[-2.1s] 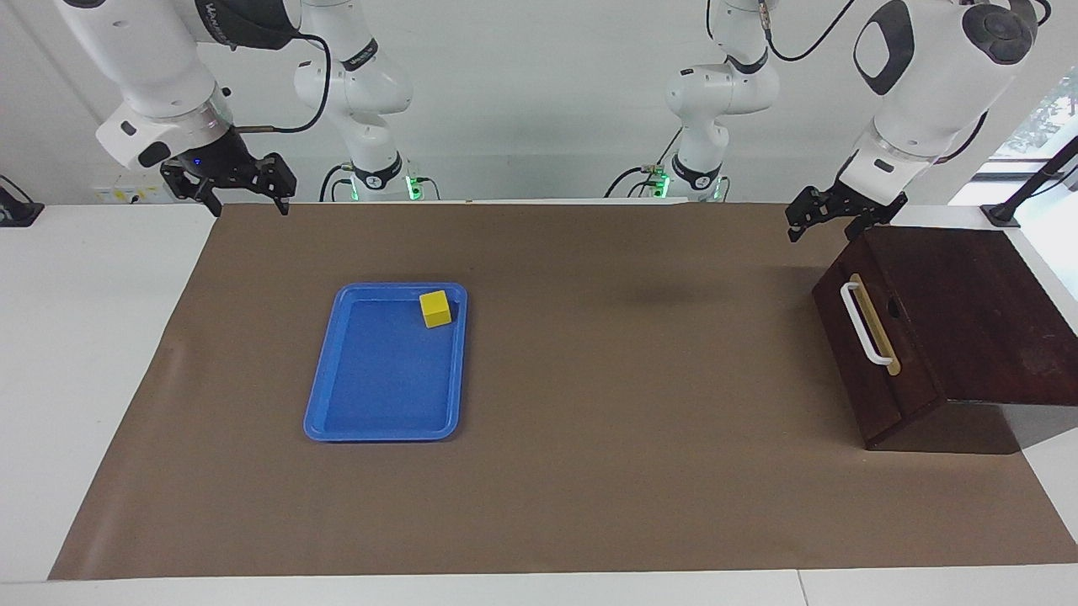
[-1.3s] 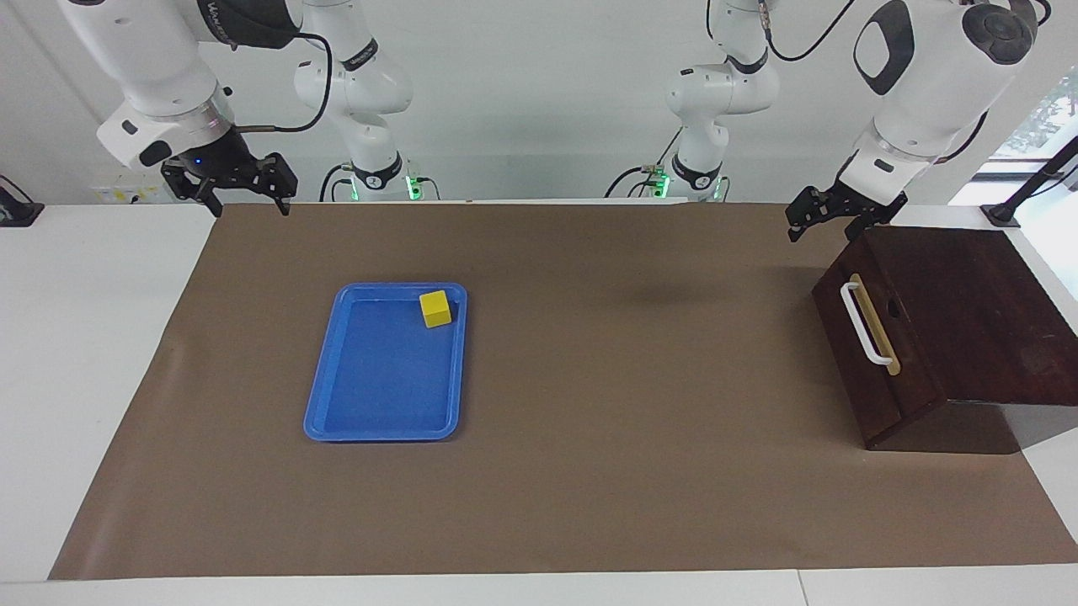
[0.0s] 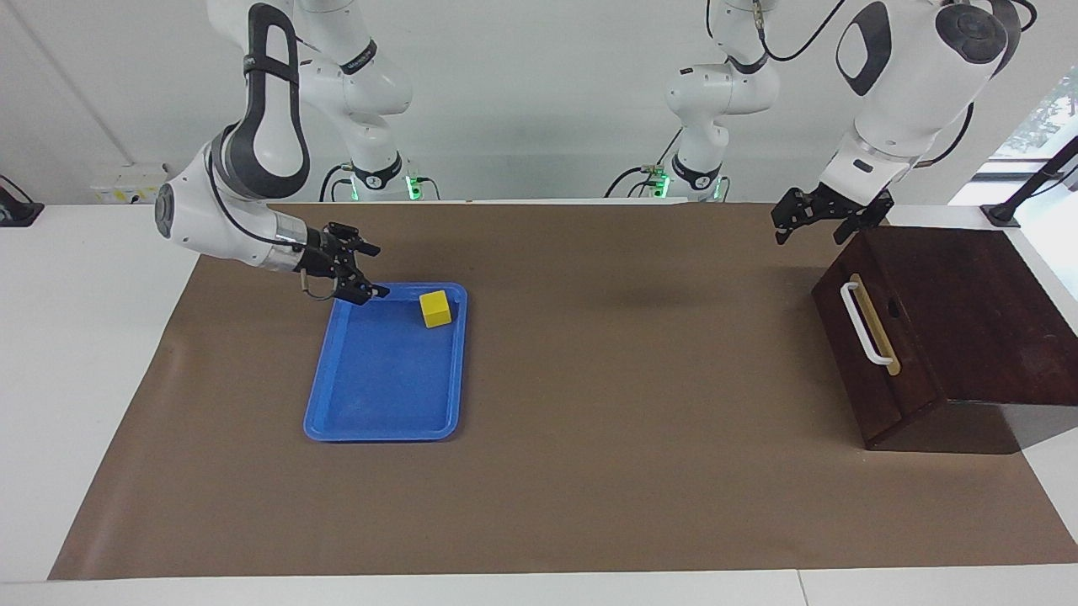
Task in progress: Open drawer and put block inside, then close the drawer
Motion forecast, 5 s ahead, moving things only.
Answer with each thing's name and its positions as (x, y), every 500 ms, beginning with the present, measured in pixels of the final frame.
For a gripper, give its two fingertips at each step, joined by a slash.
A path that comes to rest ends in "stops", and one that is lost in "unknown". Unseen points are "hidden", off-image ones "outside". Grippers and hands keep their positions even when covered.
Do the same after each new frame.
yellow block: (436, 308) (436, 308) (436, 308) (436, 308) (436, 308) (436, 308) (436, 310) (435, 315) (434, 313) (452, 291) (504, 271)
wooden drawer with white handle: (920, 328) (920, 328) (920, 328) (920, 328) (917, 328) (892, 328) (869, 328) (856, 328) stops
robot's left gripper: (783, 240)/(837, 239) (809, 292)/(867, 282) (820, 344)/(877, 332) (824, 345)/(880, 334) (811, 346)/(866, 337) (783, 346)/(837, 340) (752, 341)/(806, 338) (744, 339)/(797, 337) (739, 327)/(794, 322) (706, 313)/(756, 299) (658, 306)/(677, 269)
robot's right gripper: (378, 254)/(387, 292) (402, 279)/(409, 318) (416, 290)/(423, 327) (421, 293)/(430, 329) (425, 292)/(436, 327) (425, 293)/(436, 328) (425, 294)/(436, 328) (428, 307)/(434, 327) (425, 310)/(429, 333) (442, 276)/(443, 303) (494, 257)/(493, 286)

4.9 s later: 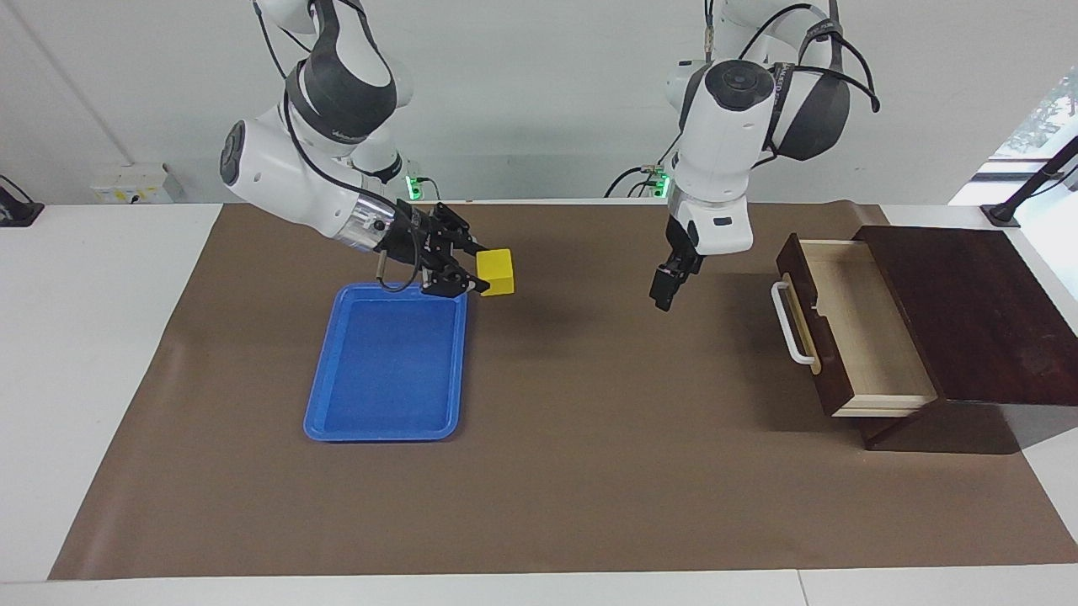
yellow block: (495, 273) (531, 266) (558, 261) (569, 259) (574, 257) (574, 255) (574, 254) (574, 254) (574, 254) (596, 265) (718, 289)
robot's left gripper: (666, 308)/(693, 275) (652, 302)/(651, 259) (628, 307)/(621, 261) (616, 292)/(608, 247) (596, 280)/(588, 235) (587, 278)/(581, 236) (590, 276)/(584, 239) (590, 273)/(586, 246) (590, 273)/(586, 246) (607, 282)/(604, 255) (732, 311)/(730, 282)
robot's right gripper: (486, 258)/(486, 287) (523, 250)/(525, 278) (548, 248)/(550, 275) (560, 246)/(562, 273) (566, 242)/(568, 269) (570, 240)/(573, 266) (569, 240)/(572, 267) (569, 241)/(572, 267) (565, 233)/(564, 279) (489, 258)/(490, 303) (371, 248)/(406, 273)

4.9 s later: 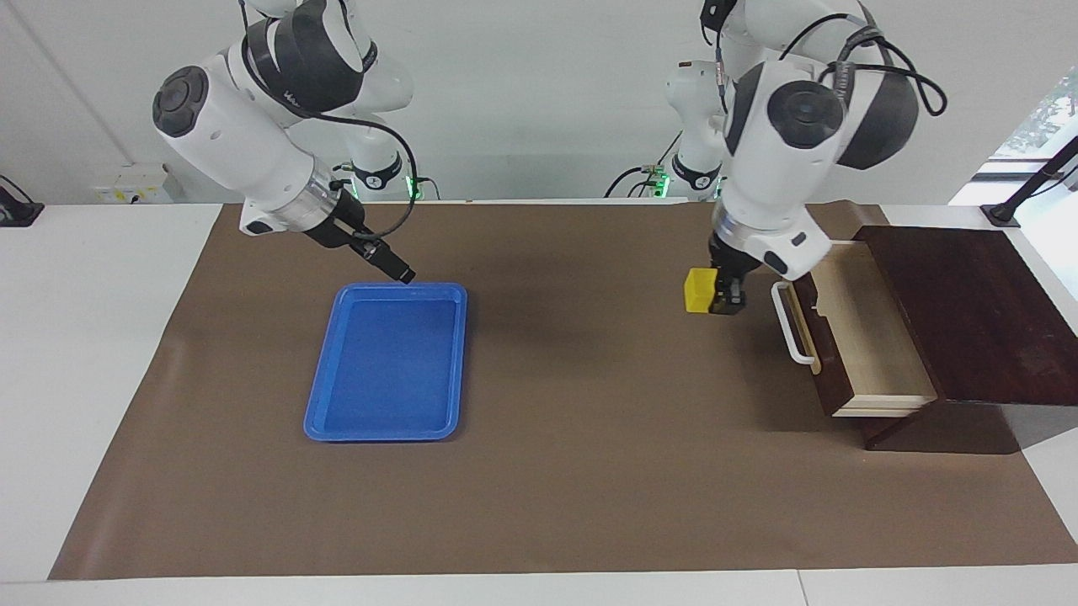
yellow block: (702, 290) (850, 286) (864, 307) (850, 315) (841, 318) (840, 318) (844, 318) (844, 318) (844, 318) (847, 318) (883, 320)
wooden drawer with white handle: (854, 328) (854, 328) (854, 328) (854, 328) (854, 328) (854, 328) (854, 328) (854, 328) (854, 328) (857, 327) (894, 328)
robot's left gripper: (715, 310)/(713, 281) (870, 306)/(863, 278) (879, 324)/(871, 299) (862, 334)/(851, 309) (852, 335)/(842, 310) (852, 337)/(840, 309) (870, 326)/(850, 283) (788, 314)/(779, 270) (785, 330)/(776, 288) (810, 330)/(801, 289) (856, 329)/(844, 289)
robot's right gripper: (379, 250)/(410, 278) (304, 219)/(355, 231) (243, 213)/(306, 208) (221, 212)/(288, 206) (240, 223)/(302, 221) stops

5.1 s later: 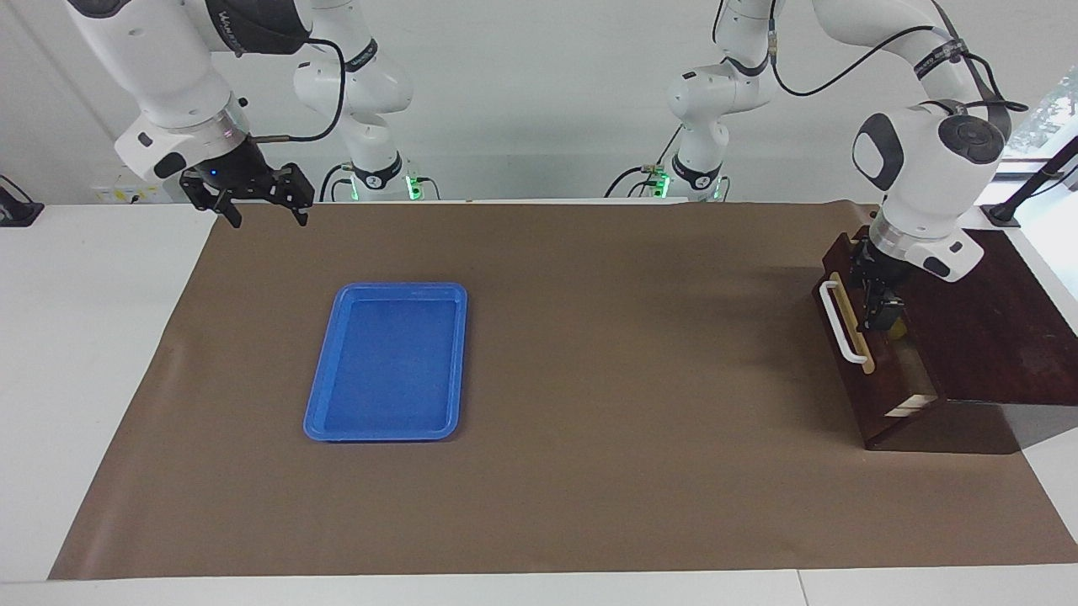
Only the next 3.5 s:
robot's left gripper: (867, 329)/(854, 288) (889, 326)/(877, 286) (875, 313)/(877, 274) (827, 274)/(869, 256) (804, 262)/(853, 255) (792, 258)/(843, 256) stops

